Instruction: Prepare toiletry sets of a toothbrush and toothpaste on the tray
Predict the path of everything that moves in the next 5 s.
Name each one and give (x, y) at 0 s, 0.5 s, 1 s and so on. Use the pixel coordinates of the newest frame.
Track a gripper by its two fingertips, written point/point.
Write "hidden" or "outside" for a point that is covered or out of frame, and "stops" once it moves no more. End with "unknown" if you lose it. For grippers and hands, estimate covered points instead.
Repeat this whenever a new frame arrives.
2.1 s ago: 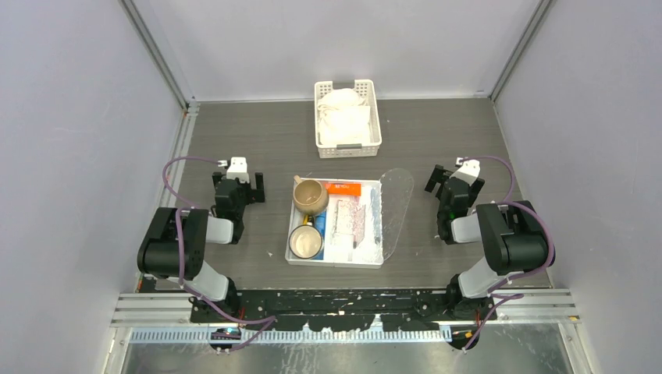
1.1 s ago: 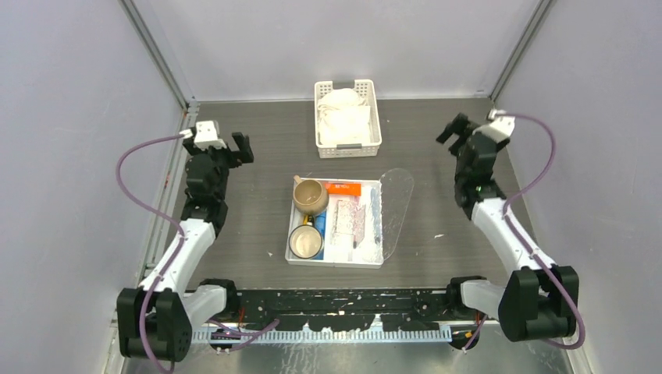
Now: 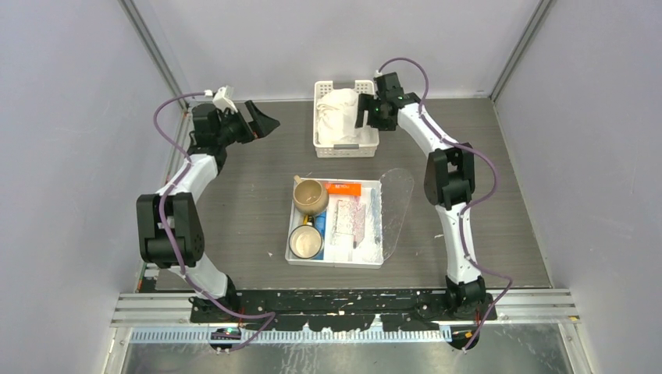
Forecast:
white perforated basket with cloths: (345, 118) (351, 118) (457, 95) (460, 102) (462, 108) (465, 112) (470, 112) stops
clear oval tray: (393, 214) (393, 214) (393, 214) (393, 214) (393, 214) (393, 214) (393, 214) (393, 214) (393, 214) (407, 218) (413, 222)
robot's left gripper: (260, 128)/(279, 122) (260, 136)/(279, 130) (269, 143)/(289, 138) (273, 148)/(295, 145) (272, 152)/(294, 149) (272, 155)/(294, 153) (264, 160)/(289, 157) (264, 164)/(289, 160) (255, 164)/(281, 160) (254, 182)/(280, 178) (256, 185)/(282, 181)
robot's right gripper: (357, 127)/(378, 129) (378, 137)/(379, 137) (462, 128)/(463, 129) (437, 157)/(438, 159) (455, 120)/(463, 144) (439, 91)/(456, 112) (381, 115)/(401, 124) (400, 116)/(424, 124) (407, 121)/(436, 130) (405, 201)/(426, 211) (397, 201)/(418, 210)

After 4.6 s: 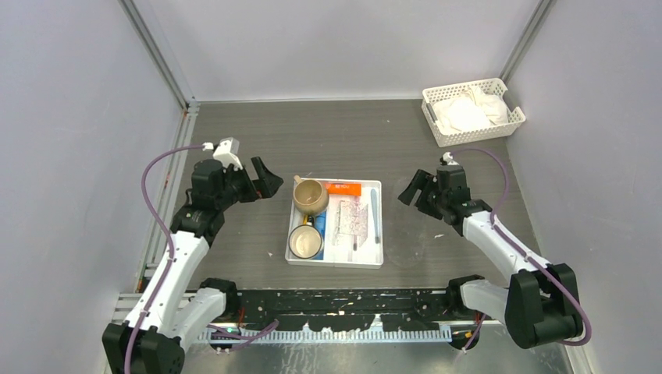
white bin with mugs and toiletries: (334, 222) (335, 222) (335, 221) (336, 221) (332, 193) (337, 159) (341, 149) stops
clear rectangular holder: (350, 222) (350, 221) (350, 221) (351, 220) (345, 193) (348, 159) (351, 149) stops
robot's left gripper: (256, 184)/(281, 179) (257, 186)/(283, 181) (258, 191)/(283, 187) (256, 194)/(282, 189) (252, 196)/(279, 192) stops
robot's right gripper: (400, 197)/(420, 207) (393, 200)/(412, 207) (378, 225)/(396, 225) (380, 221)/(381, 221) (373, 198)/(374, 198) (378, 166)/(378, 166) (380, 153)/(391, 153) (403, 144)/(425, 148) (419, 200)/(439, 208) (427, 182)/(445, 193) (426, 169)/(443, 180)

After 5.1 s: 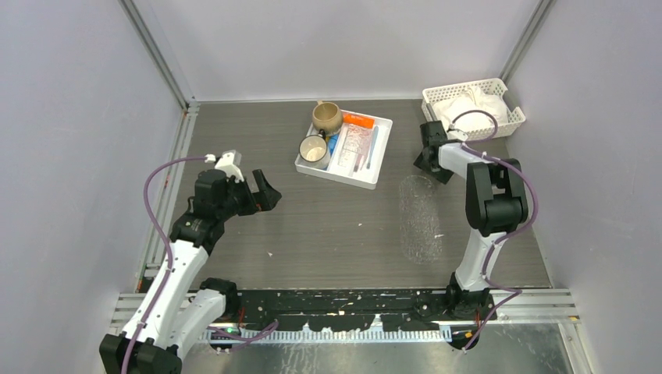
clear oval tray: (420, 219) (415, 233) (402, 244) (394, 252) (399, 255) (405, 256) (397, 253) (368, 242) (346, 237) (338, 243) (339, 241)
robot's right gripper: (424, 170)/(441, 180) (406, 186)/(425, 195) (377, 196)/(397, 201) (337, 207)/(358, 208) (337, 221)/(359, 221) (360, 229)/(384, 230) (359, 226)/(383, 230) (324, 214)/(345, 218) (294, 223)/(313, 225) (320, 241)/(345, 237) (353, 278)/(380, 273)

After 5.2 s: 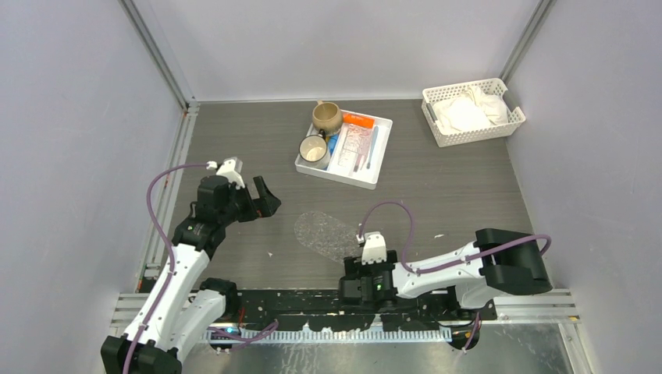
clear oval tray: (339, 241) (341, 237) (339, 228) (341, 224) (342, 220) stops
robot's right gripper: (355, 275)/(384, 271) (363, 264)/(393, 264) (359, 252)/(389, 253) (371, 246)/(400, 250) (374, 238)/(403, 243) (375, 234)/(404, 239) (379, 211)/(409, 217) (382, 176)/(400, 179) (351, 128)/(380, 132) (350, 144)/(377, 147) (346, 144)/(373, 148)

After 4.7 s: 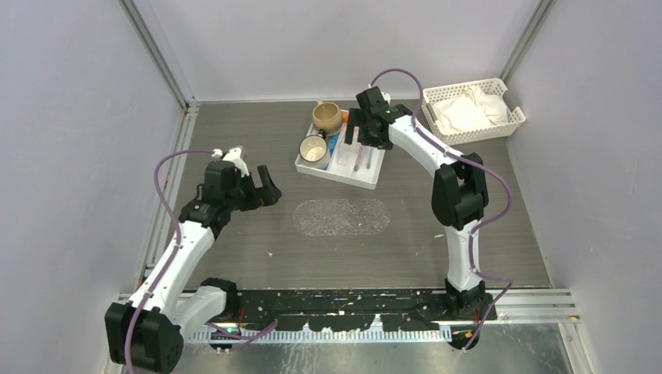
clear rectangular holder: (354, 148) (354, 148) (354, 149) (354, 151) (356, 149) (368, 146) (373, 139) (360, 178) (338, 210) (327, 220) (328, 221)
robot's right gripper: (349, 144)/(377, 148) (349, 149)/(375, 154) (350, 143)/(376, 146) (337, 142)/(363, 139) (352, 149)/(375, 144) (378, 154)/(390, 151) (387, 143)/(400, 141) (374, 181)/(388, 181) (343, 216)/(357, 213) (334, 219)/(359, 213) (339, 217)/(364, 211)

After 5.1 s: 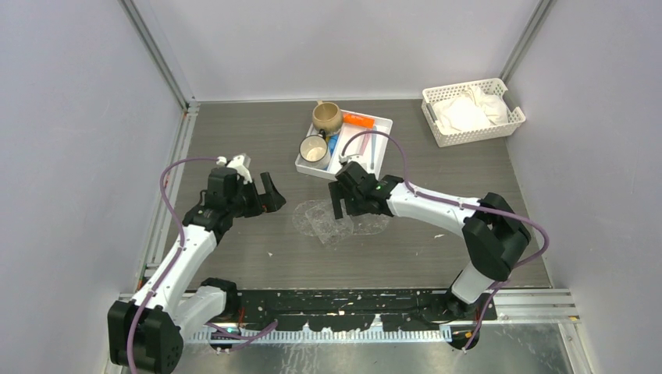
robot's right gripper: (338, 212)/(364, 206) (345, 202)/(372, 196) (363, 246)/(381, 244) (344, 240)/(365, 239) (346, 227)/(368, 226) (361, 215)/(383, 216) (357, 215)/(378, 214) (349, 216)/(370, 214) (349, 217)/(370, 215) (352, 208)/(372, 208) (359, 202)/(379, 203)

